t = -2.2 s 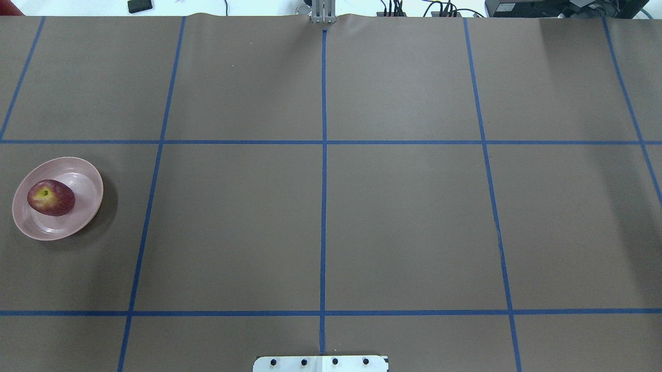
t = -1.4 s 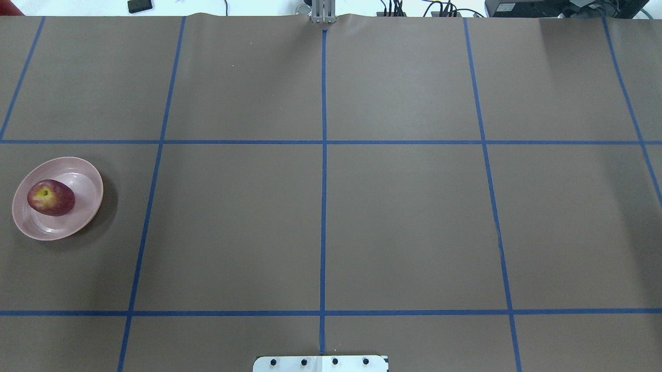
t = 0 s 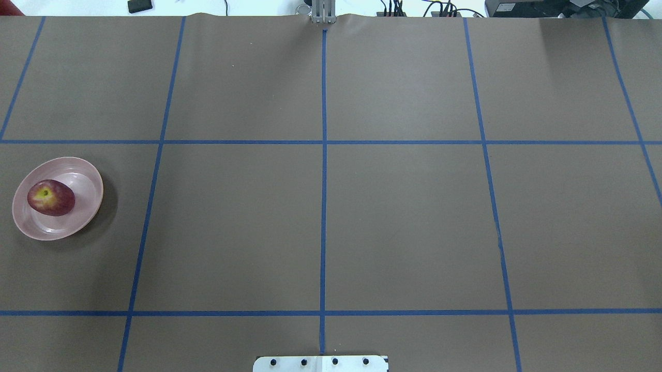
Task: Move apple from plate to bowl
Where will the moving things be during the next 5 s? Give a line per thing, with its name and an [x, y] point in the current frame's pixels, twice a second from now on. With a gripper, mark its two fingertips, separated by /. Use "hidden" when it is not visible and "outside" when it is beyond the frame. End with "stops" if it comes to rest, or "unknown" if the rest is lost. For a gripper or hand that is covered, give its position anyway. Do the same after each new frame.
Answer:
small pink bowl: hidden hidden hidden hidden hidden hidden [626, 103] [491, 99] [367, 139] [323, 167] [320, 170]
robot's right gripper: outside outside outside outside outside outside [645, 113]/[646, 114] [510, 108]/[511, 109] [386, 154]/[388, 155] [345, 180]/[347, 180] [336, 184]/[340, 186]

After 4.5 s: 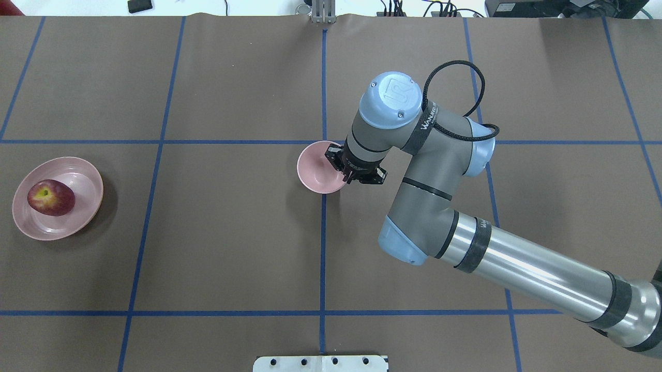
red apple: [51, 197] [51, 197] [51, 197] [51, 197] [51, 197] [51, 197] [51, 197] [51, 197] [52, 197] [57, 195] [130, 185]
robot's left gripper: outside outside outside outside outside outside [11, 160]/[47, 167] [34, 185]/[70, 192] [36, 196]/[72, 203] [44, 195]/[74, 202] [76, 173]/[112, 178]
robot's right gripper: [345, 180]/[347, 180] [337, 184]/[340, 186] [331, 158]/[358, 171] [403, 87]/[444, 100] [544, 62]/[583, 63] outside outside outside outside stops

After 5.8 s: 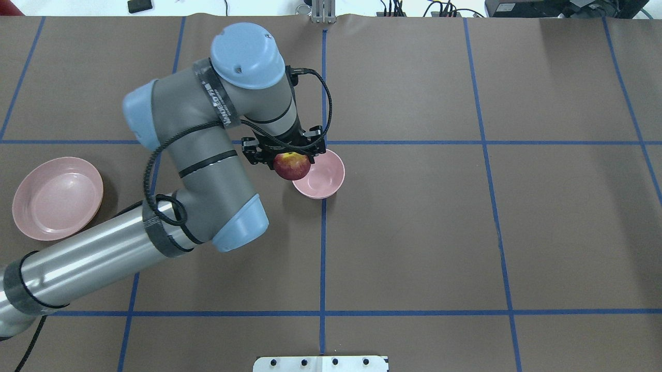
red apple: [292, 163] [314, 167] [321, 175] stops
robot's left gripper: [273, 165]/[309, 160] [300, 168]/[333, 163] [305, 173]/[337, 169] [302, 168]/[341, 164] [234, 143]/[275, 145] [103, 101]/[143, 110] outside/[2, 116] outside outside stops

